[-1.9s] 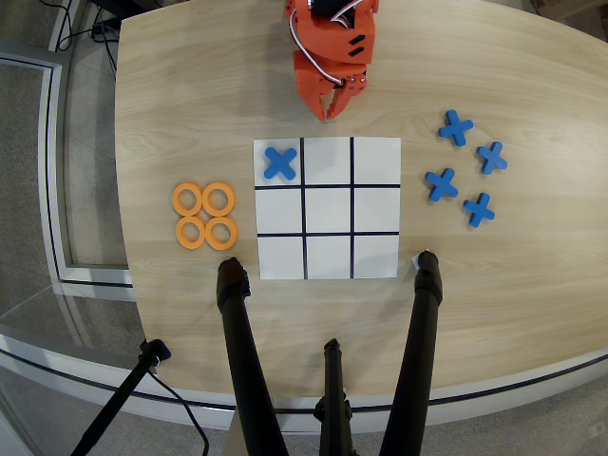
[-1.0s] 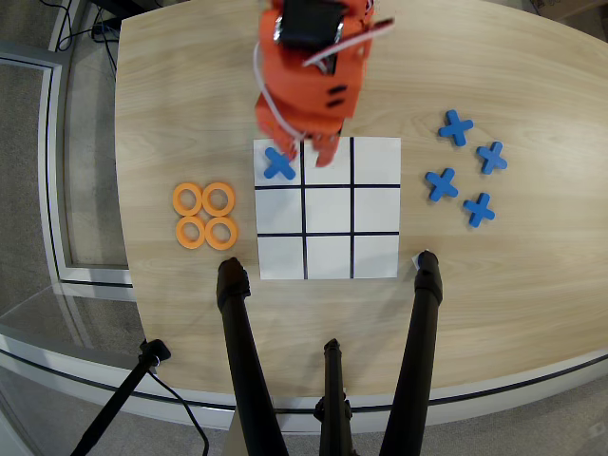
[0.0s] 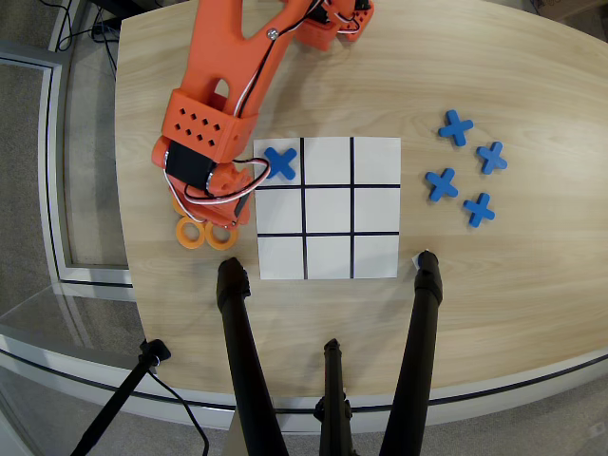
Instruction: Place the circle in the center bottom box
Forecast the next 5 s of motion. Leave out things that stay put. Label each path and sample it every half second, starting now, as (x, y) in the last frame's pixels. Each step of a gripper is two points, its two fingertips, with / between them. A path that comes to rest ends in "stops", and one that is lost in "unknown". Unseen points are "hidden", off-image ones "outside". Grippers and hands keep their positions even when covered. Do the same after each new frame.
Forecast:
gripper: (219, 210)/(235, 218) (215, 212)/(230, 220) (218, 206)/(233, 213) (218, 203)/(233, 210) (224, 198)/(238, 205) (225, 192)/(239, 199) (220, 175)/(235, 181) (213, 147)/(228, 152) (211, 129)/(216, 130) (205, 120)/(207, 121) (248, 163)/(251, 164)

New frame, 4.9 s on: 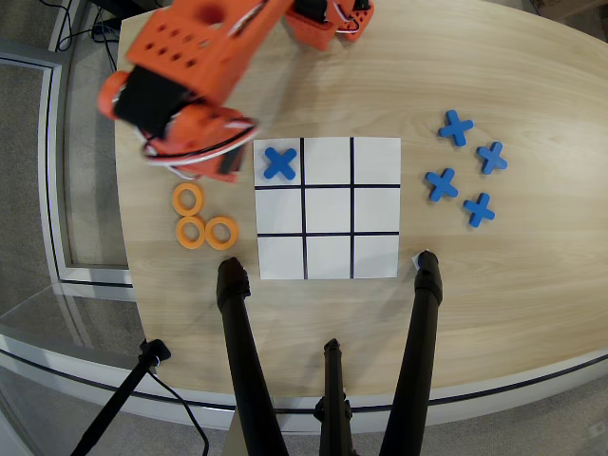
gripper: (224, 152)/(228, 153) (337, 159)/(340, 160) (338, 151)/(341, 151) (337, 154)/(340, 154) (337, 157)/(343, 158) (336, 172)/(351, 175) (337, 157)/(356, 158) (330, 104)/(345, 104) (326, 113)/(327, 113) (294, 100)/(294, 100) (242, 24)/(242, 24)

